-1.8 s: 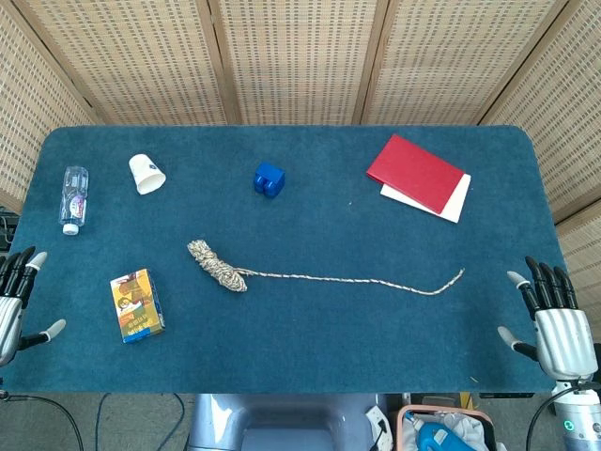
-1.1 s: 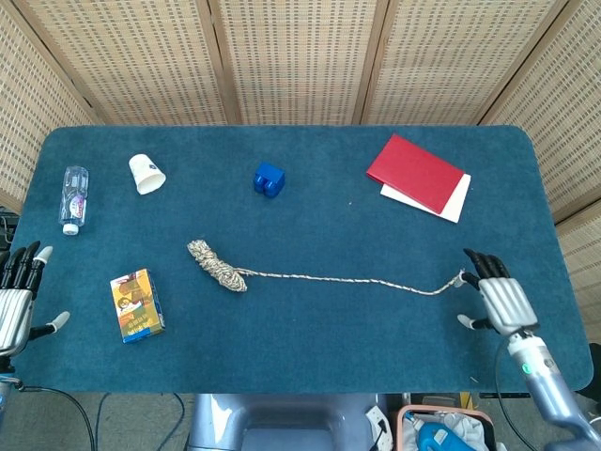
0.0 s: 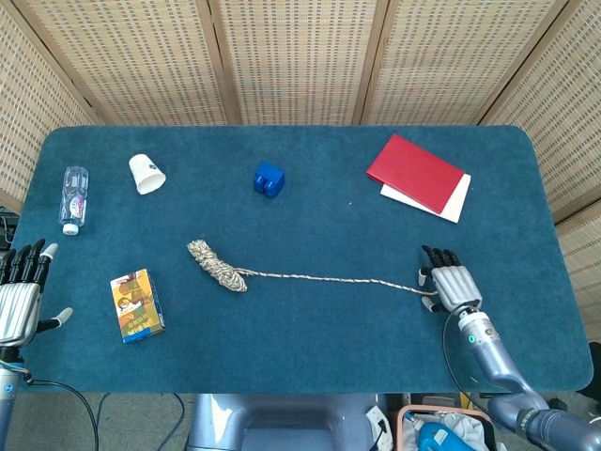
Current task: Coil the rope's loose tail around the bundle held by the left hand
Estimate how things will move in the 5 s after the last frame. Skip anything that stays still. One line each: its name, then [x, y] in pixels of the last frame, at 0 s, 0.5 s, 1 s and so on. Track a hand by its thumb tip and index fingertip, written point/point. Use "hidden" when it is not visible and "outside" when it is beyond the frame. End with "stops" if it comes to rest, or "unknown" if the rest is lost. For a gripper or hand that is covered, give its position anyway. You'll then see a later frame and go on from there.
beige rope bundle with tail: [267, 273] [267, 273] [267, 273] [267, 273] [267, 273] [267, 273] [268, 273] [270, 270] [272, 255] [290, 238] [308, 233]
left robot hand: [71, 309]/[56, 244] [70, 309]/[55, 243] [71, 308]/[56, 243] [117, 285]/[134, 234] [161, 268]/[205, 231] [195, 272]/[240, 245] [202, 270]/[234, 251] [207, 266]/[227, 253] [218, 250]/[230, 234] [246, 235]/[255, 213] [273, 232]/[280, 210]
right robot hand: [423, 298]/[421, 285] [424, 294]/[422, 287] [422, 293]/[422, 288] [421, 291]/[421, 285] [422, 288]/[422, 282] [425, 286]/[426, 280] [427, 284]/[428, 279] [427, 284]/[428, 278] [424, 287]/[425, 281] [415, 294]/[415, 288] [394, 289]/[394, 283]

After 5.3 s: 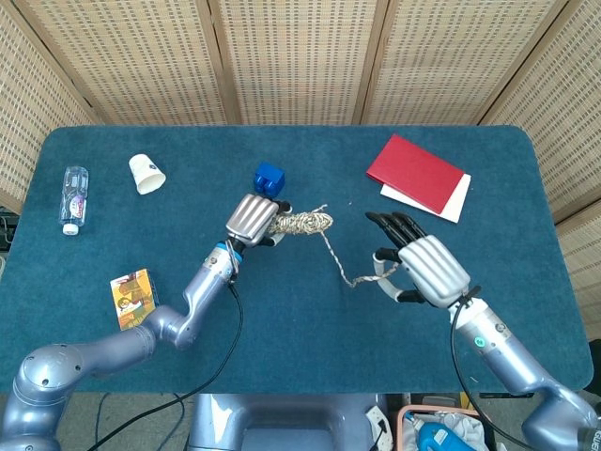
beige rope bundle with tail: [313, 232] [314, 229] [320, 233] [324, 238] [322, 240] [323, 229] [322, 210] [322, 204] [322, 208] [320, 223] [317, 237]
left robot hand: [284, 234]/[290, 211] [292, 234]/[298, 212] [302, 249]/[312, 229] [301, 260]/[313, 242] [297, 259]/[310, 238] [304, 242]/[313, 219] [308, 222]/[311, 199] [305, 214]/[306, 191] [306, 214]/[306, 192] [303, 230]/[310, 208] [302, 243]/[313, 224]
right robot hand: [379, 280]/[379, 273] [343, 239]/[343, 232] [316, 180]/[318, 172] [348, 132]/[351, 126] [388, 142]/[391, 137] [392, 187]/[395, 182] [384, 225]/[386, 220] [378, 248]/[380, 242] [364, 270]/[365, 264] [347, 256]/[347, 250] [332, 236]/[332, 230]

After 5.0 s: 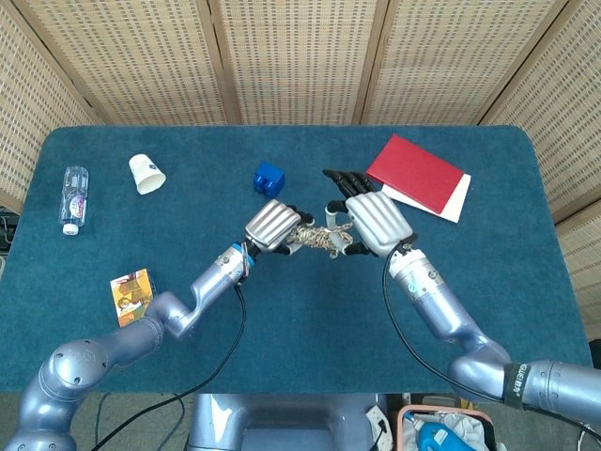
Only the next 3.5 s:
beige rope bundle with tail: [316, 238] [318, 246] [325, 248] [326, 241] [325, 233] [326, 228] stops
left robot hand: [302, 244]/[313, 225] [303, 253]/[316, 235] [307, 256]/[320, 237] [310, 250]/[321, 229] [313, 243]/[321, 221] [316, 239]/[321, 216] [316, 237]/[321, 212] [315, 235]/[320, 210]
right robot hand: [332, 235]/[332, 228] [324, 217]/[325, 210] [345, 190]/[347, 184] [356, 202]/[359, 197] [359, 223]/[362, 213] [359, 241]/[365, 212] [378, 255]/[389, 199] [406, 263]/[418, 204]

